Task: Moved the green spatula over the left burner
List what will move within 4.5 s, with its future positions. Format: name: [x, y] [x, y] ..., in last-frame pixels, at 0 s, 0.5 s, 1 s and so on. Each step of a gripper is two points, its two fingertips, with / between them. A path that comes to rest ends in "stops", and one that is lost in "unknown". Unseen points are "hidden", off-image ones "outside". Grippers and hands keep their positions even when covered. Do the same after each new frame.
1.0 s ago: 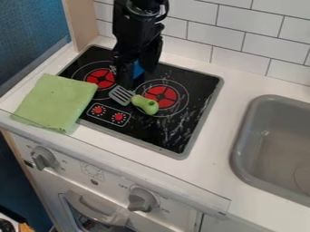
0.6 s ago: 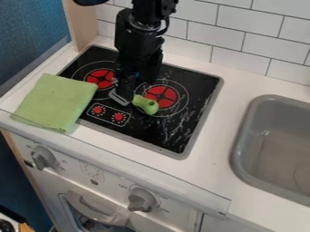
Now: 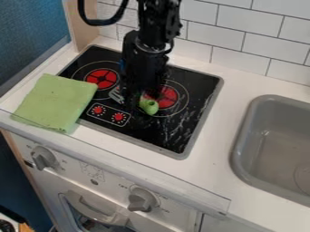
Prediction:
green-handled spatula: [134, 100] [138, 98] [154, 88] [172, 77] [163, 72] [145, 70] [125, 65] [112, 58] [108, 60] [105, 64]
blue cube: [132, 66] [132, 66] [132, 66] [132, 66] [132, 66] [125, 62] [108, 54] [100, 48] stops
black robot gripper: [131, 109]/[155, 95] [142, 113]/[158, 99] [160, 100]/[175, 88] [175, 88]/[190, 77] [166, 82]/[181, 72] [148, 79]/[162, 68] [129, 73]/[141, 62] [117, 66]/[128, 55] [112, 68]/[124, 57] [109, 72]/[121, 61]

